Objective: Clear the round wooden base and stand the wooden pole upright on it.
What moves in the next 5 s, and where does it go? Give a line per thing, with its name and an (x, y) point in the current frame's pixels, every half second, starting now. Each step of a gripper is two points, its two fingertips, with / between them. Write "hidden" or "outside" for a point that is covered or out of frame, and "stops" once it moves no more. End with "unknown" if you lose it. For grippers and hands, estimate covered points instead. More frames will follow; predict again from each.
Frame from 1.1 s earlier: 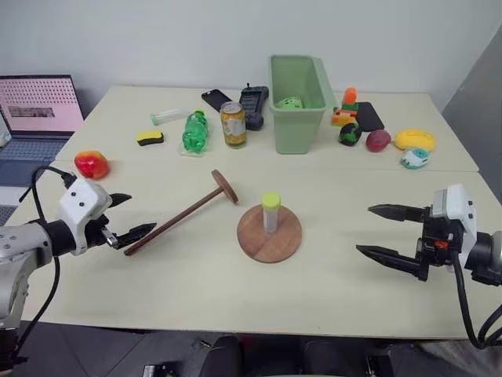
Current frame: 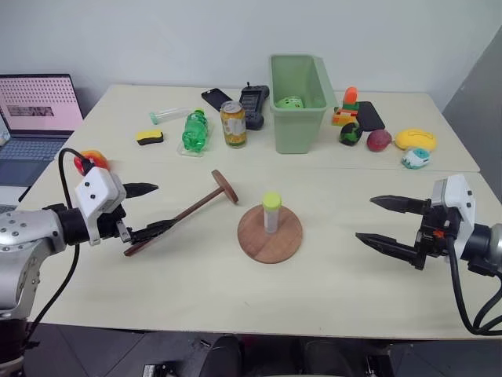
clear plastic tube with yellow-green cap: (271, 212) (271, 212) (271, 212) (271, 212) (329, 183) (388, 176) (421, 195) (417, 196) (418, 196) (423, 197) (423, 197)
left gripper: (158, 187)/(178, 220) (213, 198)/(222, 236) (220, 199)/(227, 237) (220, 199)/(227, 237) (241, 191)/(249, 230) (273, 188)/(280, 228) (304, 190)/(307, 231) (296, 185)/(301, 225) (249, 170)/(260, 206) (191, 178)/(204, 209) (194, 190)/(204, 216)
right gripper: (369, 200)/(355, 234) (331, 203)/(314, 232) (291, 206)/(274, 230) (273, 200)/(256, 224) (327, 179)/(315, 190) (388, 173)/(373, 178) (426, 192)/(406, 193) (447, 175)/(408, 180) (453, 133)/(408, 153) (332, 191)/(318, 231) (301, 211)/(292, 253)

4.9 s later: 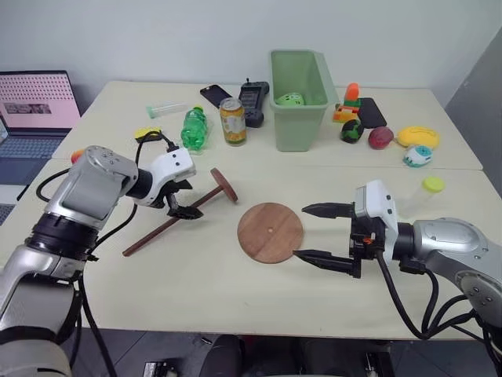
wooden pole with round disc top: (191, 208) (191, 208) (217, 186) (250, 159) (277, 136) (288, 152) (288, 157) (289, 159) (271, 167) (267, 164) (274, 167)
left gripper: (193, 188)/(203, 215) (199, 199)/(206, 218) (225, 184)/(231, 197) (258, 163)/(263, 173) (286, 145)/(291, 152) (296, 158)/(300, 164) (295, 163)/(300, 170) (296, 166)/(300, 173) (282, 176)/(286, 182) (276, 185)/(282, 193) (271, 204)/(278, 218)
right gripper: (301, 210)/(293, 252) (298, 215)/(289, 258) (303, 219)/(292, 260) (309, 223)/(296, 263) (315, 229)/(300, 269) (312, 232)/(297, 269) (312, 231)/(297, 269) (311, 228)/(296, 265) (307, 224)/(292, 262) (307, 224)/(291, 261) (310, 228)/(293, 265)

